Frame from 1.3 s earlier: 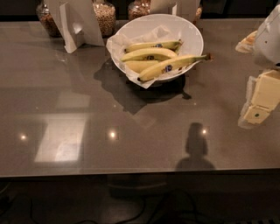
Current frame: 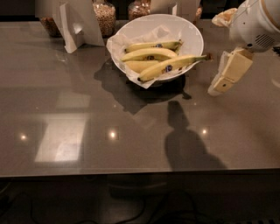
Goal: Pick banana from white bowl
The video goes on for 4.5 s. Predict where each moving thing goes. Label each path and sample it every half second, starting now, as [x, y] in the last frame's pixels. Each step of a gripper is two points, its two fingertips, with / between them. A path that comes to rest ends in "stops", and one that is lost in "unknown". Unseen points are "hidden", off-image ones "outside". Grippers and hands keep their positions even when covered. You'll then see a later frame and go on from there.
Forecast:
robot gripper: [211, 93]/[213, 21] [199, 70]/[199, 26] [185, 54]/[185, 32] [174, 58]/[173, 35] [169, 63]/[167, 40] [167, 68]/[165, 46] [167, 72]/[165, 51] [168, 73]/[166, 54] [168, 74]/[167, 55] [169, 74]/[168, 58]

